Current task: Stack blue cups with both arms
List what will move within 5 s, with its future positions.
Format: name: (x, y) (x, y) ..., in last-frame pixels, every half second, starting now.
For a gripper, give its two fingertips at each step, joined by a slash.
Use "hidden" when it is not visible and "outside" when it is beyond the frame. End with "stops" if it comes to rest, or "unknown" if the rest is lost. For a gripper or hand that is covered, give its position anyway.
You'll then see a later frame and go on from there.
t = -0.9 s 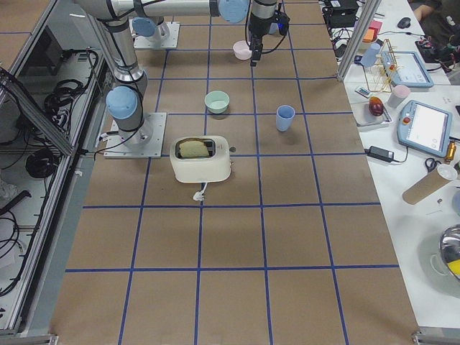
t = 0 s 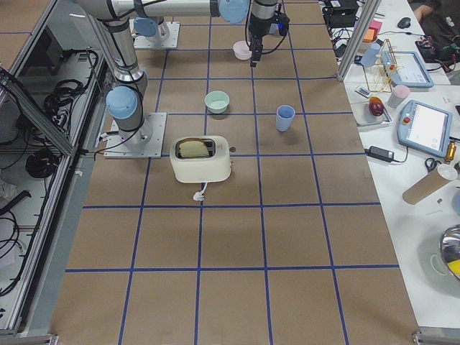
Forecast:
blue cup: (285, 119) (285, 119) (285, 119) (285, 119) (285, 119) (285, 119) (285, 119) (284, 119) (283, 112) (280, 96) (272, 72)
blue cup: (272, 25) hidden hidden hidden hidden hidden hidden hidden (266, 69) stops
right gripper: (254, 67)/(256, 61) (260, 71)/(262, 65) (267, 75)/(269, 69) (274, 80)/(275, 74) (282, 98)/(283, 92) (289, 116)/(290, 110) (288, 123)/(289, 116) (285, 127)/(286, 120) (282, 120)/(283, 113) (281, 101)/(281, 95) (272, 76)/(273, 71)
left gripper: outside outside outside outside outside (280, 47)/(280, 43) (275, 51)/(275, 47) (270, 56)/(270, 51) (260, 48)/(261, 43) (247, 25)/(248, 21) outside

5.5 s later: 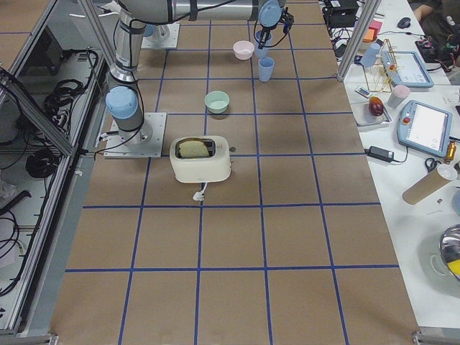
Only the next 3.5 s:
blue cup: (262, 45) (262, 54) (263, 60) (264, 61) stops
right gripper: (260, 48)/(262, 44) (260, 53)/(262, 48) (261, 56)/(262, 52) (263, 58)/(264, 53) (265, 60)/(267, 55) (266, 62)/(268, 57) (266, 65)/(268, 59) (266, 68)/(268, 61)

